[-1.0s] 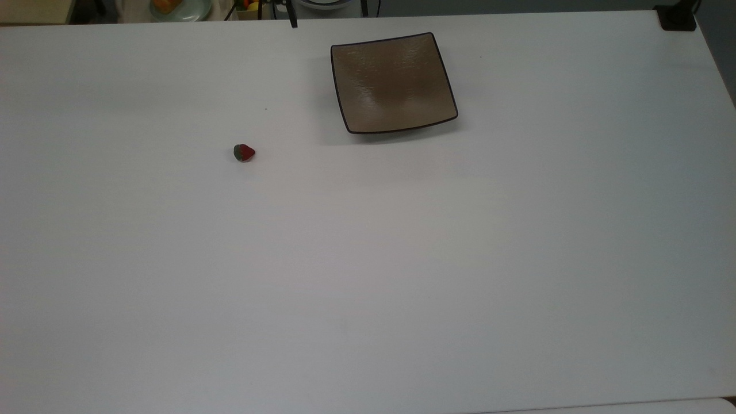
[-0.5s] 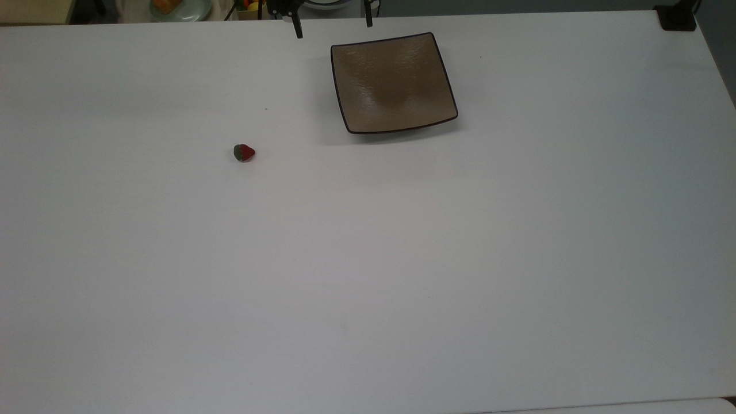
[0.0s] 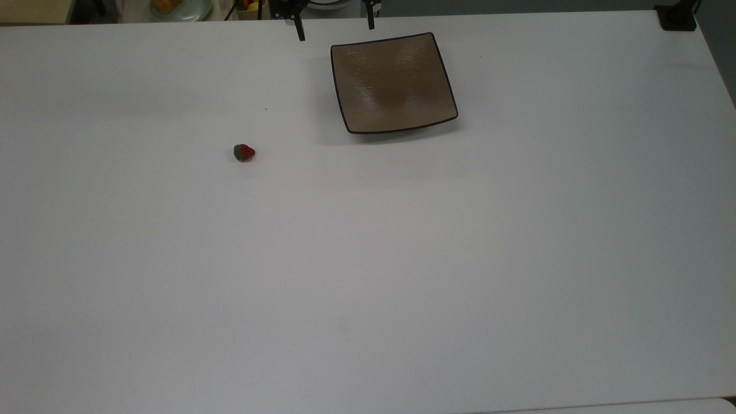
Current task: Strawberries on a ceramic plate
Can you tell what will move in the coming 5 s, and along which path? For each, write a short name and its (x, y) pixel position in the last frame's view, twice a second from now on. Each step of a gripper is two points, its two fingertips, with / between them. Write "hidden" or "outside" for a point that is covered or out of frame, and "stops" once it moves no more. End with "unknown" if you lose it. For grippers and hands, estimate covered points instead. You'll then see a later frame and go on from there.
red strawberry: (244, 152) (244, 152) (244, 152) (244, 152) (244, 152) (242, 152) (239, 154) (241, 143) (272, 93) (312, 37) hidden
gripper: (304, 36)/(367, 23) (283, 59)/(341, 39) (225, 85)/(280, 64) (200, 107)/(251, 90) (208, 136)/(255, 120) (217, 159)/(261, 143) (227, 163)/(257, 152) (236, 153)/(253, 147) (266, 100)/(284, 91) (307, 43)/(327, 33) (364, 44)/(383, 37)

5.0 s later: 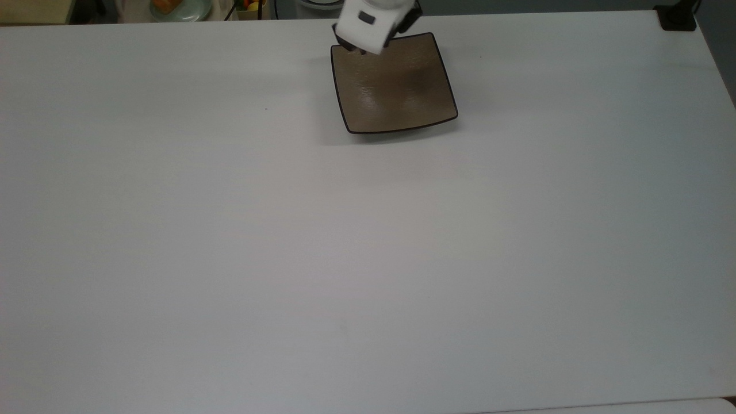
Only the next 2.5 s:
gripper: (362, 43)/(381, 36) (380, 85)/(399, 80) (379, 88)/(399, 82) (374, 89)/(421, 76) (346, 31)/(407, 25) (295, 8)/(360, 5)

